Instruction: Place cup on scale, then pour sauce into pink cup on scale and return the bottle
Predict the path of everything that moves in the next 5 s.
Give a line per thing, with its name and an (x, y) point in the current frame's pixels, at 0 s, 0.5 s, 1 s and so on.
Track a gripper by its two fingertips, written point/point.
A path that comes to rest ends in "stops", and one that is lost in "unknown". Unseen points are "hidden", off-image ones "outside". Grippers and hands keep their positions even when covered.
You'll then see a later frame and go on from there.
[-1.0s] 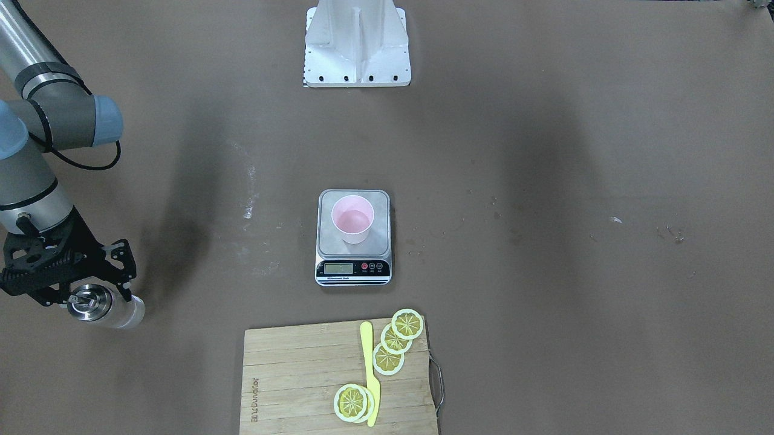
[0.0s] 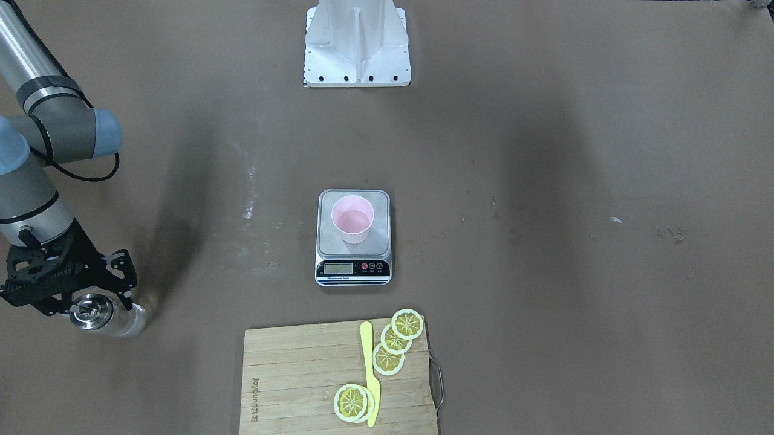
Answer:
robot's right gripper: (127, 308)/(87, 323) (128, 308)/(88, 323) (128, 308)/(88, 323) (129, 308)/(89, 322) (131, 307)/(89, 322) (136, 301)/(78, 322) (134, 299)/(76, 320) (125, 289)/(67, 309) (109, 256)/(52, 275) (65, 228)/(9, 246) outside

